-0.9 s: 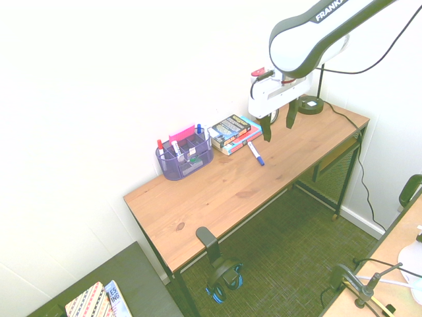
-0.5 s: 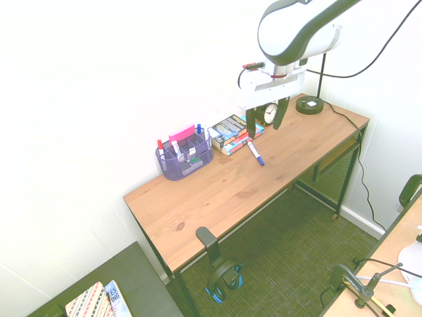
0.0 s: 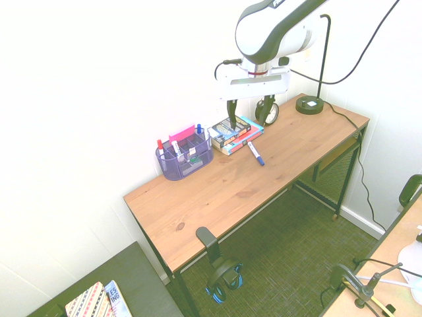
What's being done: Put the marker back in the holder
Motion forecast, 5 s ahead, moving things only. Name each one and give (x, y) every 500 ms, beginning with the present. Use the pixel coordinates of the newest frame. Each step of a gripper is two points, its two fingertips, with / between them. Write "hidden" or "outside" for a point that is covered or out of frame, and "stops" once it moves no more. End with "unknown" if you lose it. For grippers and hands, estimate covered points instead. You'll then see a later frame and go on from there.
white marker with blue cap: (256, 153) (256, 153) (256, 153) (256, 153) (256, 153) (252, 155) (248, 157) (246, 155) (232, 128) (206, 126) (188, 134)
robot gripper: (234, 129)/(260, 126) (232, 139)/(258, 135) (236, 148)/(260, 145) (240, 155)/(262, 153) (241, 156)/(263, 154) (242, 156)/(257, 154) (243, 156)/(252, 155) (242, 155)/(248, 153) (229, 128)/(235, 127) (202, 124)/(208, 123) (185, 133)/(191, 132)

